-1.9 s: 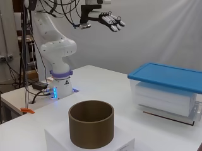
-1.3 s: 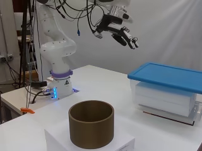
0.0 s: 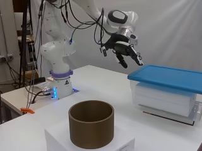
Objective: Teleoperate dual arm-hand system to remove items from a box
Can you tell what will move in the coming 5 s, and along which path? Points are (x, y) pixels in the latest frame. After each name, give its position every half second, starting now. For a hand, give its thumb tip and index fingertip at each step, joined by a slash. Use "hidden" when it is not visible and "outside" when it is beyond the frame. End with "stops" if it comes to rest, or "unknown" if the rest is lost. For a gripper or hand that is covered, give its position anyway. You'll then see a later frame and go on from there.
blue plastic lid: (174, 78) (174, 78) (175, 78) (175, 78) (175, 77) (176, 78) (176, 78) (177, 77) (192, 79) (199, 80) (199, 80)
five-fingered robot hand: (126, 67)/(142, 64) (132, 73)/(154, 69) (130, 76)/(155, 70) (132, 73)/(150, 72) (142, 56)/(158, 52) (139, 62)/(158, 60) (136, 69)/(157, 68) (134, 70)/(156, 70) (150, 57)/(160, 54) (156, 24)/(172, 16) (147, 69)/(157, 66)

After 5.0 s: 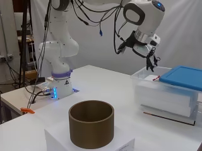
red snack packet: (161, 79) (161, 79) (159, 78) (156, 64) (106, 62) (101, 71) (102, 82) (77, 99) (84, 109) (93, 122) (94, 125)
five-fingered robot hand: (147, 69)/(157, 66) (158, 80)/(167, 79) (152, 77)/(166, 81) (149, 61)/(165, 64) (104, 59)/(115, 58) (97, 66)/(109, 65) (97, 77)/(111, 77) (74, 94)/(85, 95) (83, 105)/(95, 104) (108, 87)/(121, 103) (117, 58)/(129, 70)

